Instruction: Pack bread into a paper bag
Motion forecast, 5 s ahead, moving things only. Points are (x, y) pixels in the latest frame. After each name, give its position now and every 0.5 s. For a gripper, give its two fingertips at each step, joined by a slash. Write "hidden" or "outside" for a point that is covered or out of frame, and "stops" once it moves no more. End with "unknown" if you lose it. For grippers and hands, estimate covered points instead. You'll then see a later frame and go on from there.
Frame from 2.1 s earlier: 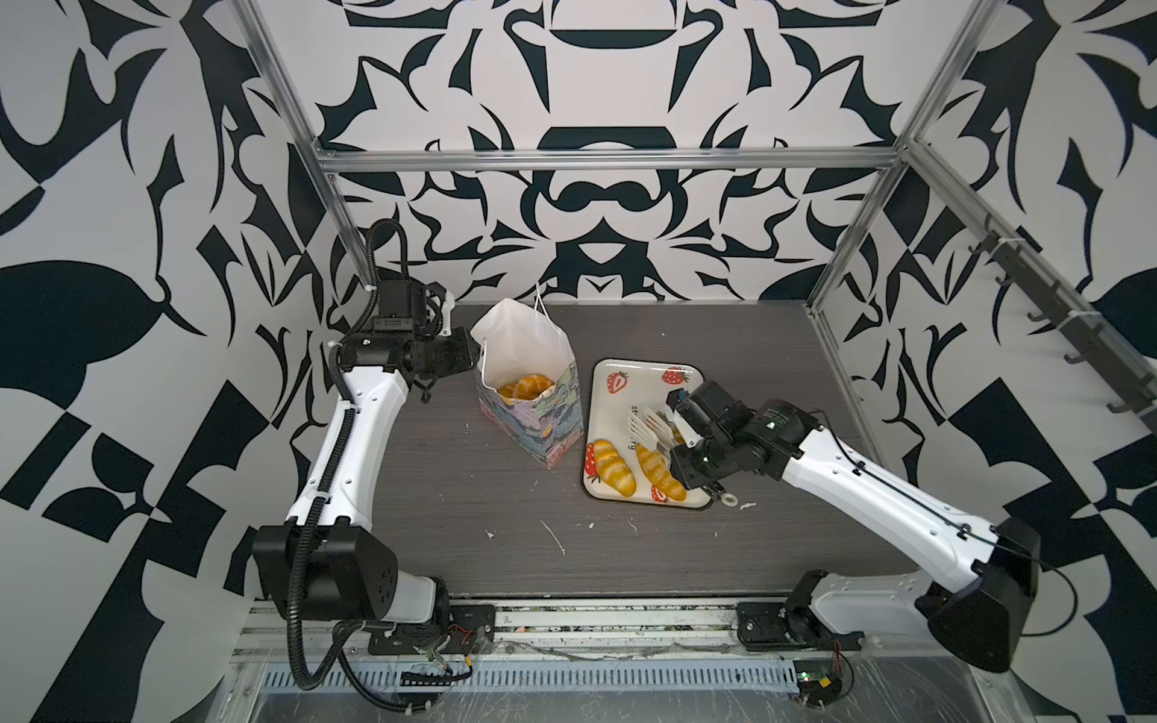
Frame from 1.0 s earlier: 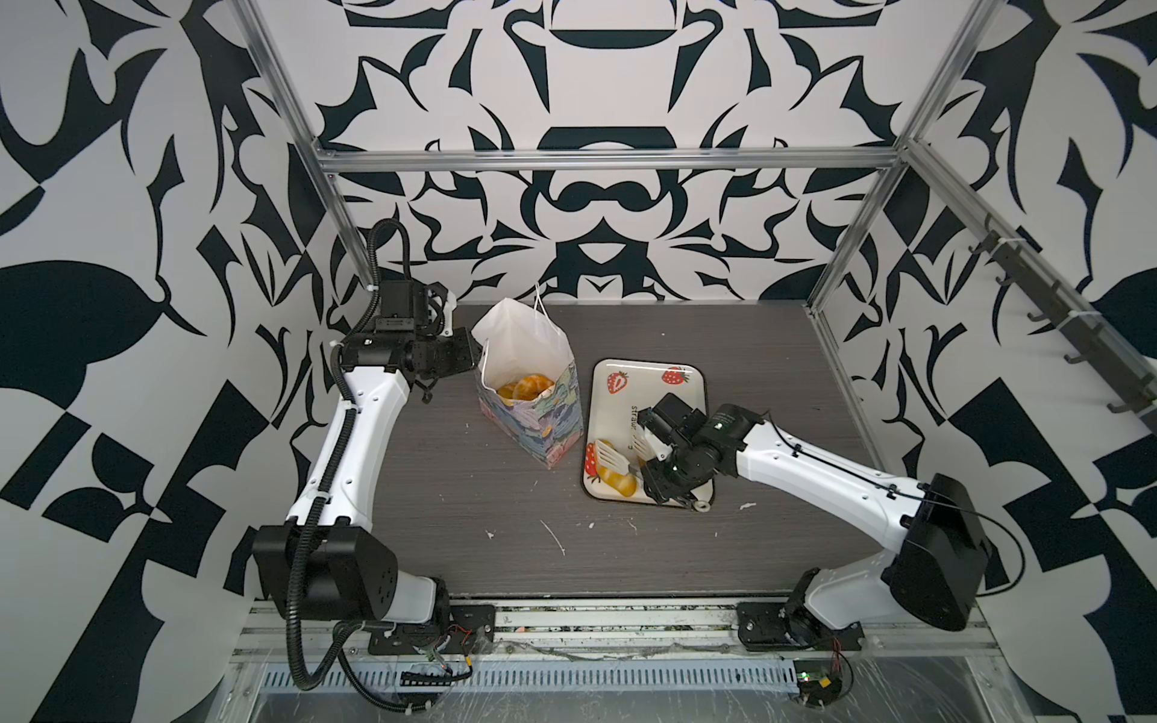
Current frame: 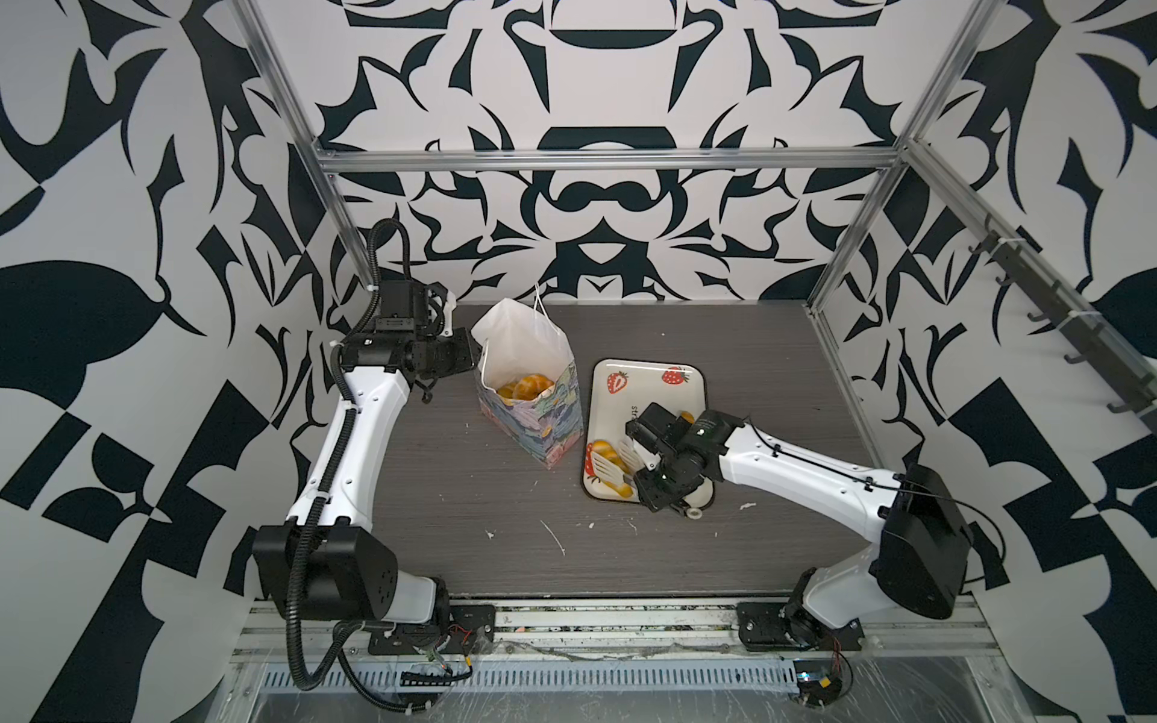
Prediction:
oval ridged bread roll: (613, 466) (613, 465) (613, 453) (620, 415) (624, 380) (617, 357) (596, 342) (556, 342) (526, 342) stops
white-tipped tongs: (638, 479) (641, 478) (644, 466) (656, 434) (663, 408) (663, 391) (648, 378) (607, 372) (575, 369) stops
right gripper: (636, 483)/(647, 472) (639, 480)/(647, 472) (642, 468)/(650, 461) (652, 438)/(661, 430) (660, 413)/(669, 406) (662, 396)/(671, 389) (648, 385)/(657, 376) (609, 379)/(618, 370) (578, 376)/(587, 369) (573, 381)/(582, 372) (571, 383)/(582, 370)

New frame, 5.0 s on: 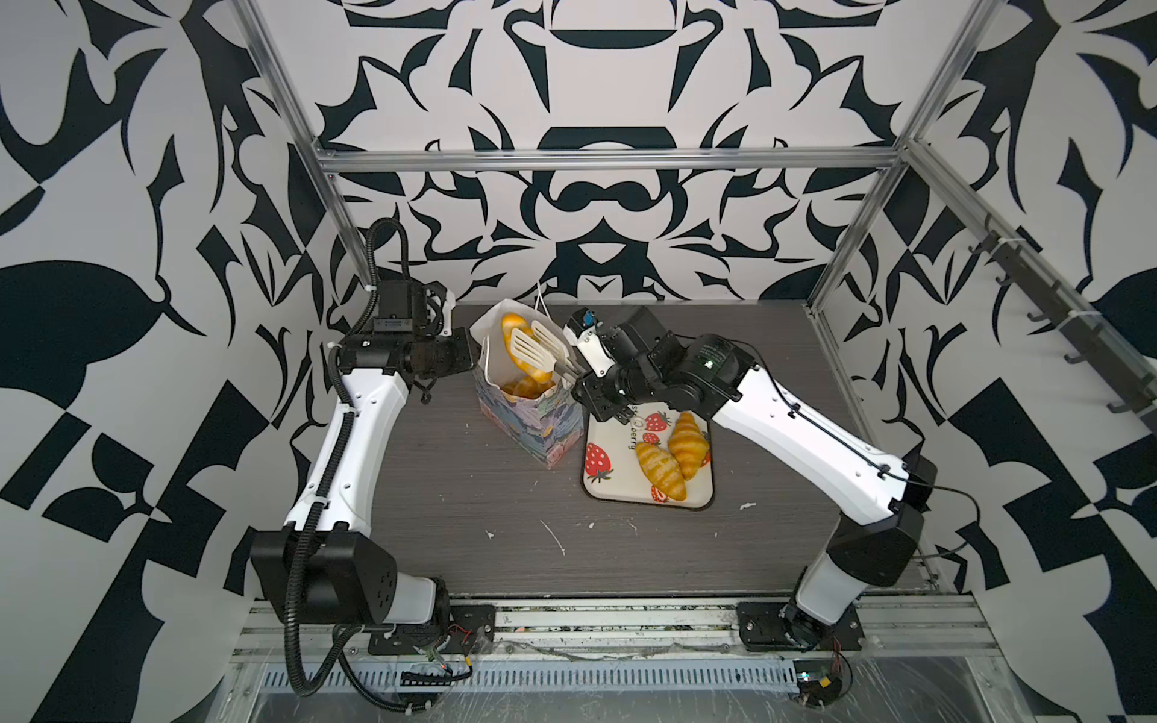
oval ridged bread roll: (526, 349) (527, 347) (528, 345) (527, 343) (526, 345) (532, 385) stops
white-tipped tongs: (569, 374) (569, 374) (569, 374) (569, 373) (569, 370) (572, 368) (612, 360) (658, 387) (686, 418) (691, 447) (693, 461)
right gripper: (571, 383)/(582, 371) (570, 383)/(583, 369) (569, 383)/(584, 369) (569, 382)/(585, 368) (568, 379)/(584, 365) (570, 377)/(586, 363) (607, 371)/(623, 358) (651, 400)/(669, 387) (677, 428)/(694, 415) (682, 451)/(698, 438) (683, 463)/(699, 450)

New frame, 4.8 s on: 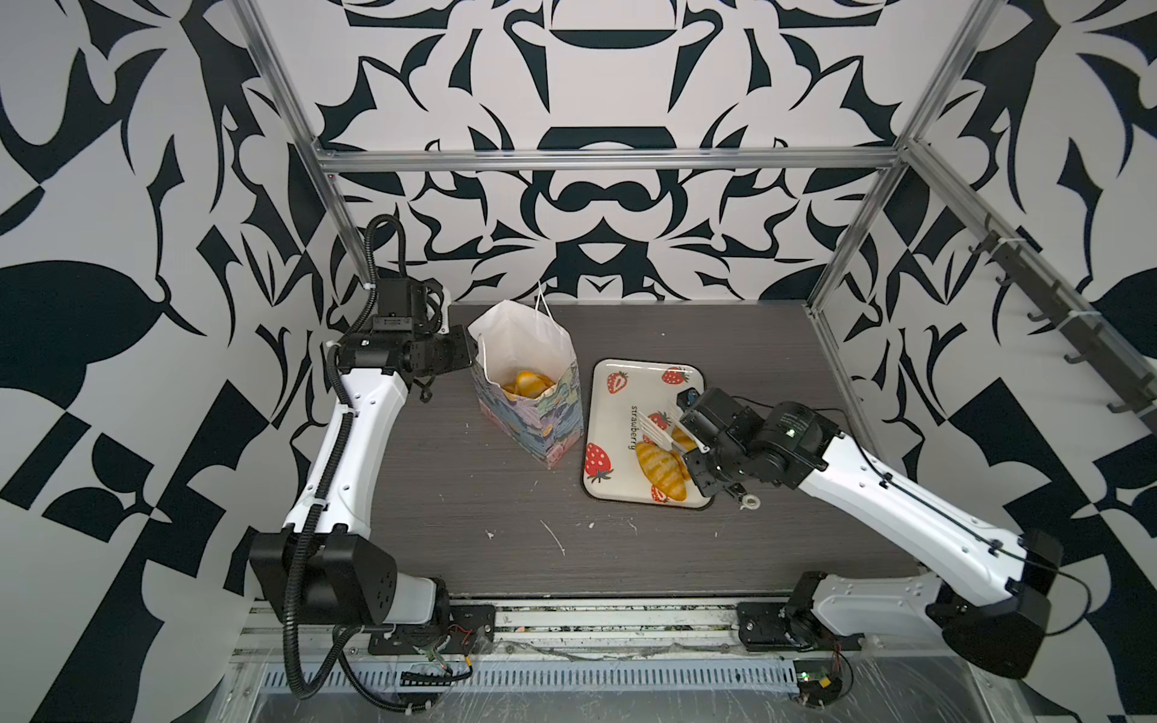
long striped bread loaf: (660, 472) (660, 472) (660, 472) (660, 470) (660, 468) (659, 466) (652, 452) (641, 426) (624, 384) (605, 334) (566, 337)
white-tipped tongs: (694, 455) (692, 468) (691, 472) (687, 475) (683, 479) (682, 484) (678, 471) (671, 448) (660, 410) (648, 363) (616, 363)
right gripper: (685, 459)/(701, 446) (680, 468)/(696, 455) (678, 474)/(692, 461) (674, 476)/(688, 463) (670, 478)/(684, 466) (667, 480)/(678, 471) (663, 468)/(675, 459) (657, 447)/(670, 438) (652, 414)/(663, 405) (647, 372)/(657, 363) (614, 371)/(625, 362)

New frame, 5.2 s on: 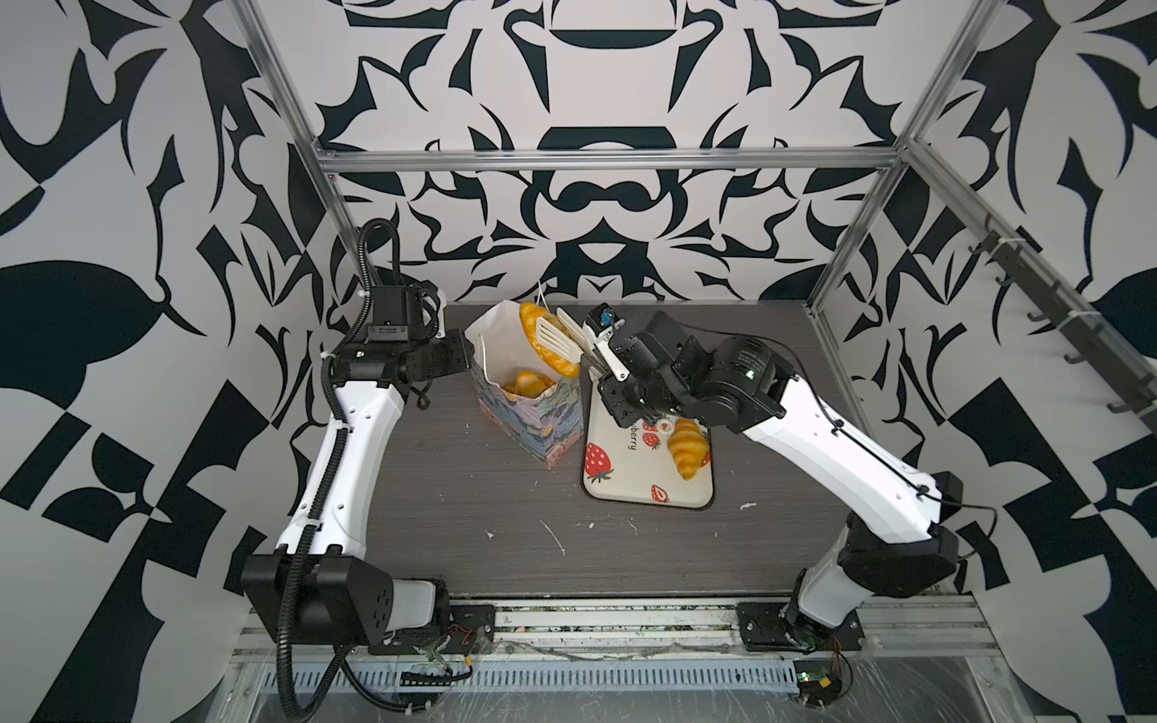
long striped bread loaf: (550, 340) (530, 340) (524, 349) (524, 358) (524, 356) (524, 356) (535, 377) (538, 384) stops
white-tipped tongs: (602, 365) (578, 365) (569, 371) (566, 378) (566, 378) (566, 378) (566, 378) (584, 373) (629, 365) (700, 380) (712, 408)
right gripper: (600, 372)/(611, 363) (578, 372)/(589, 363) (568, 378)/(578, 369) (564, 385)/(577, 374) (562, 387)/(578, 372) (560, 387)/(578, 371) (560, 388)/(580, 369) (578, 385)/(598, 366) (622, 380)/(642, 363) (691, 392)/(712, 378) (701, 416)/(721, 403)

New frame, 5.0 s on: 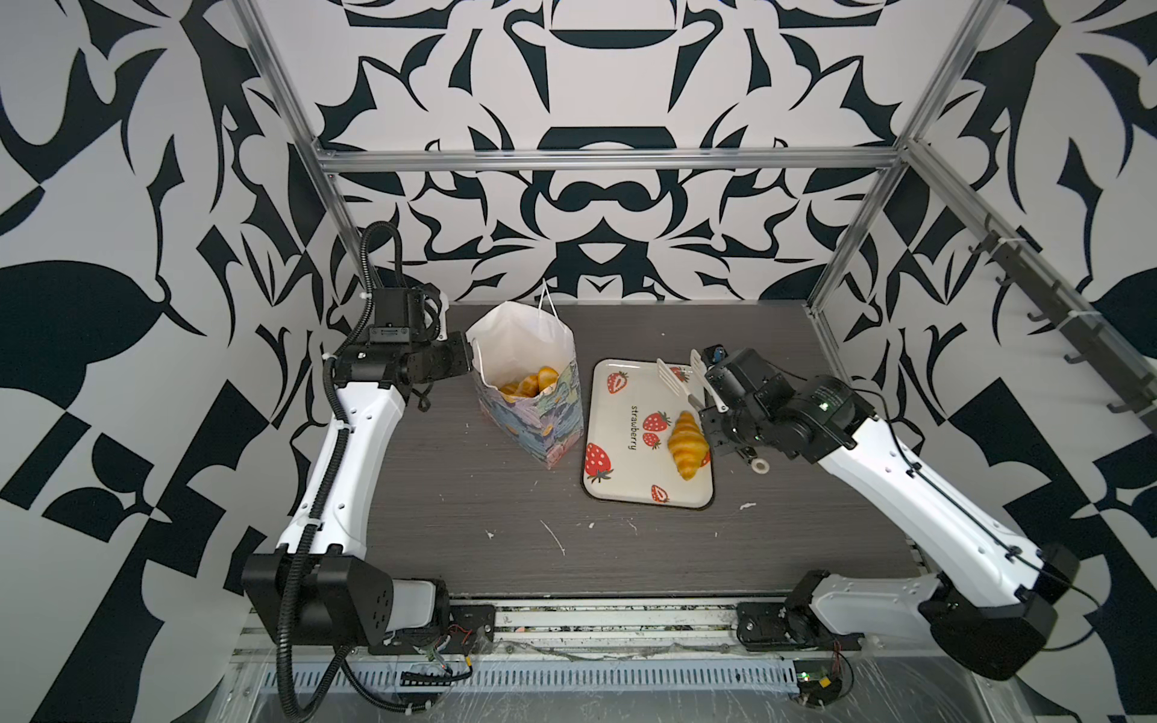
golden croissant: (687, 445) (687, 445) (687, 445) (687, 445) (687, 445) (687, 445) (687, 445) (686, 444) (680, 439) (673, 417) (647, 381)
white-tipped tongs: (712, 408) (712, 427) (711, 446) (711, 456) (709, 459) (706, 459) (705, 459) (703, 458) (703, 447) (699, 430) (685, 400)
right gripper: (701, 416)/(721, 403) (701, 432)/(721, 418) (701, 447)/(720, 433) (701, 456)/(720, 441) (700, 459)/(718, 445) (698, 459)/(713, 447) (697, 458)/(711, 448) (696, 456)/(708, 447) (694, 444)/(704, 436) (690, 428)/(701, 421) (678, 401)/(689, 393)

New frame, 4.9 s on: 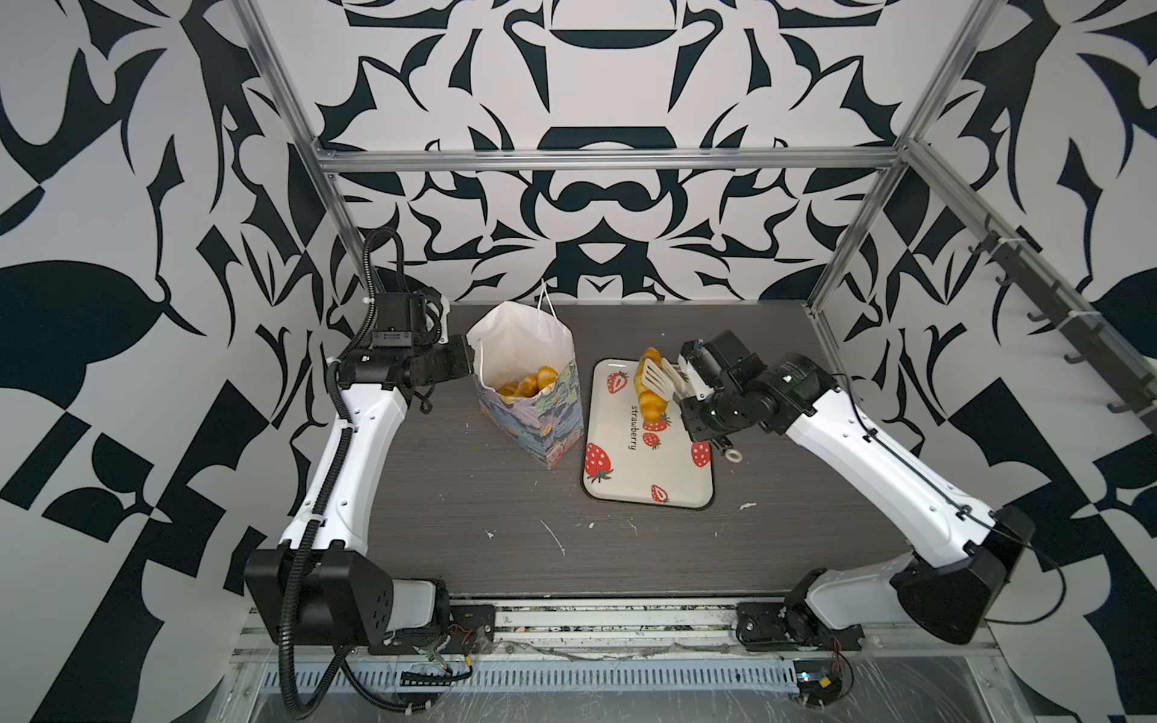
golden croissant: (653, 387) (625, 360) (598, 343) (559, 334) (519, 342) (520, 345) (520, 349) (521, 351) (529, 371) (537, 383) (539, 381)
white-tipped tongs: (689, 403) (669, 389) (645, 371) (609, 361) (569, 363) (565, 367) (560, 372) (557, 374) (556, 374) (563, 368) (600, 352)
left gripper: (474, 351)/(474, 358) (474, 351)/(474, 358) (472, 351)/(472, 358) (470, 352)/(470, 360) (468, 352)/(468, 360) (468, 353)/(468, 360) (467, 354)/(467, 361) (466, 352)/(466, 363) (462, 350)/(465, 366) (454, 353)/(459, 371) (446, 361)/(452, 380)
right gripper: (682, 403)/(692, 396) (663, 390)/(674, 381) (644, 378)/(654, 369) (611, 371)/(622, 361) (571, 372)/(582, 363) (565, 377)/(577, 365) (559, 381)/(572, 367) (555, 383)/(570, 368) (554, 384)/(572, 366) (560, 380)/(580, 361) (593, 367)/(613, 351)

